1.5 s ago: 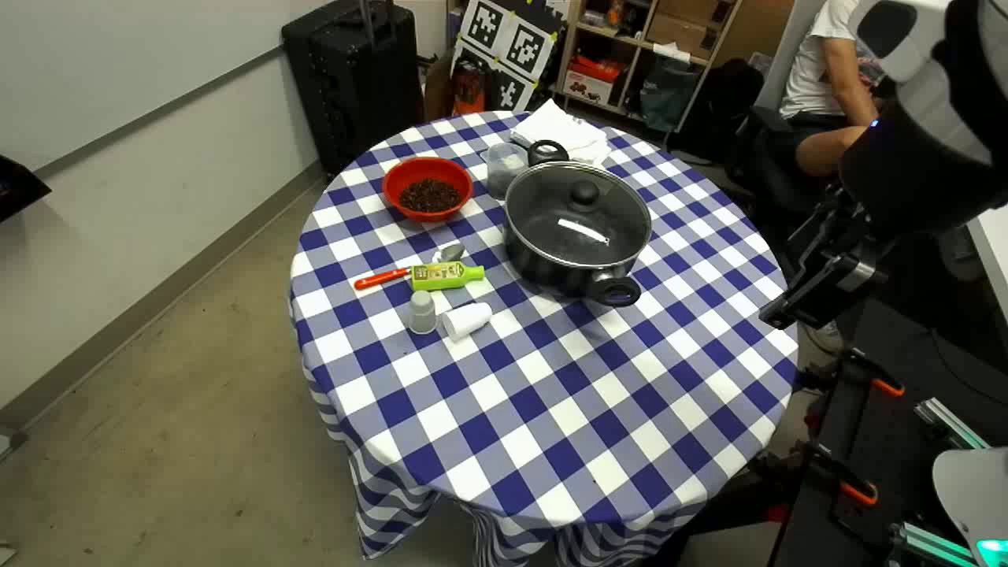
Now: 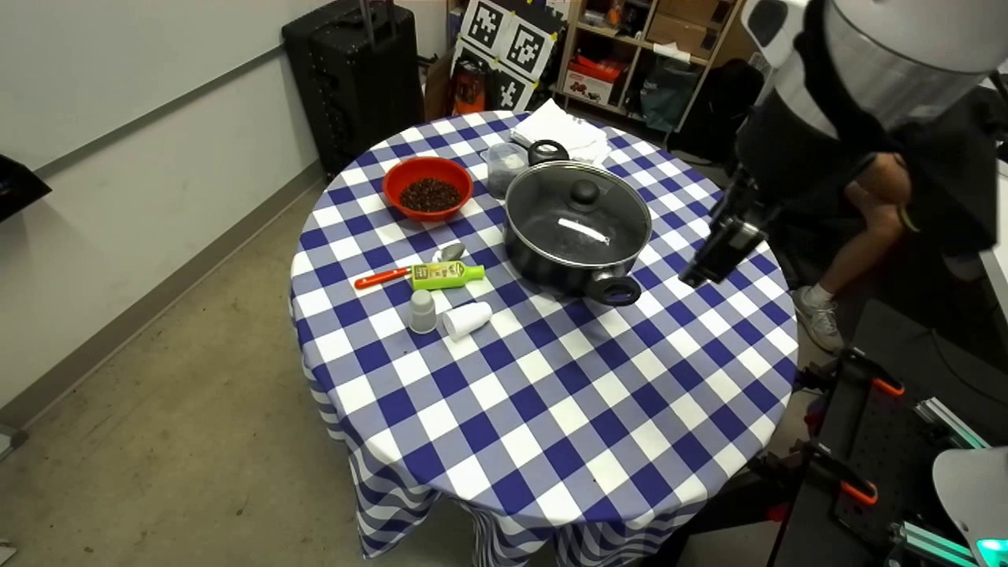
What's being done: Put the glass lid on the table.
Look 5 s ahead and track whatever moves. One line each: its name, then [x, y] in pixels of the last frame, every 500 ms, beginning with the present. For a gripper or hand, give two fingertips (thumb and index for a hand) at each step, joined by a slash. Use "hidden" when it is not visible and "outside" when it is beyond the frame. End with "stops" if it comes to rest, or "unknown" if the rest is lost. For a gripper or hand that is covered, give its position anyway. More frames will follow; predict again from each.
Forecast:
glass lid with black knob: [578, 213] [578, 213] [578, 213] [578, 213] [578, 213] [576, 213] [576, 213] [590, 176] [657, 147] [758, 218] [779, 310]
hand on the left: outside [862, 143]/[846, 164] [867, 147]/[851, 166] [884, 162]/[873, 182] [904, 173]/[899, 194] [913, 181]/[913, 198] outside [877, 145]/[868, 161] [900, 168]/[897, 188] [915, 175]/[920, 192] outside
gripper: [716, 218]/[688, 278] [649, 176]/[618, 214] [606, 158]/[578, 189] [597, 166]/[570, 196] [599, 175]/[572, 204] [596, 189]/[579, 207] [596, 189]/[582, 204] [607, 153]/[594, 169] [681, 102]/[669, 122] [797, 189]/[785, 209] [802, 283]/[785, 299]

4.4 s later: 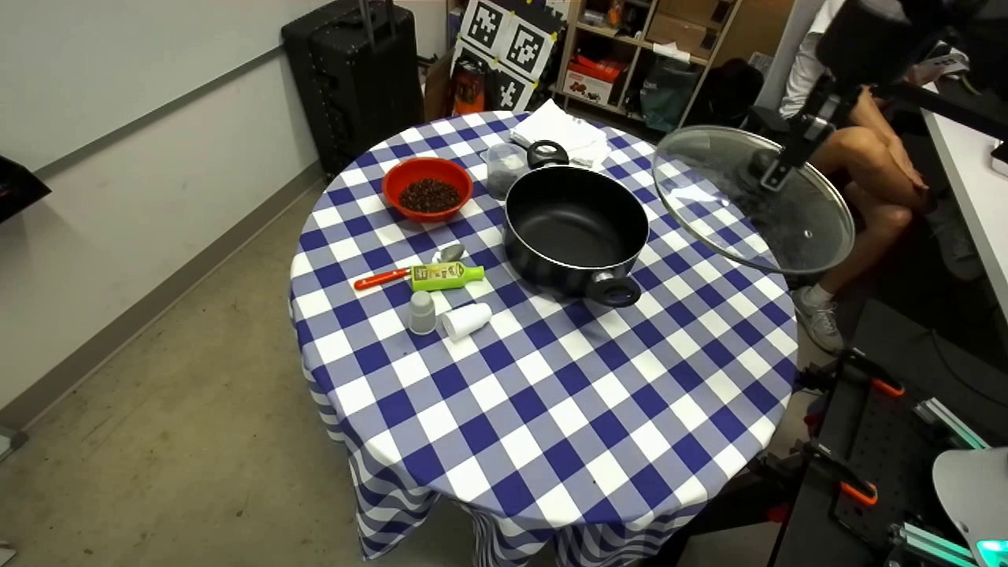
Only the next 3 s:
glass lid with black knob: [753, 197] [779, 303] [764, 310] [747, 311] [734, 302] [721, 302] [709, 302]
gripper: [779, 160]/[767, 180] [806, 278]/[791, 295] [789, 290]/[765, 299] [771, 294]/[748, 301] [756, 288]/[733, 293] [744, 288]/[720, 291] [732, 289]/[706, 290]

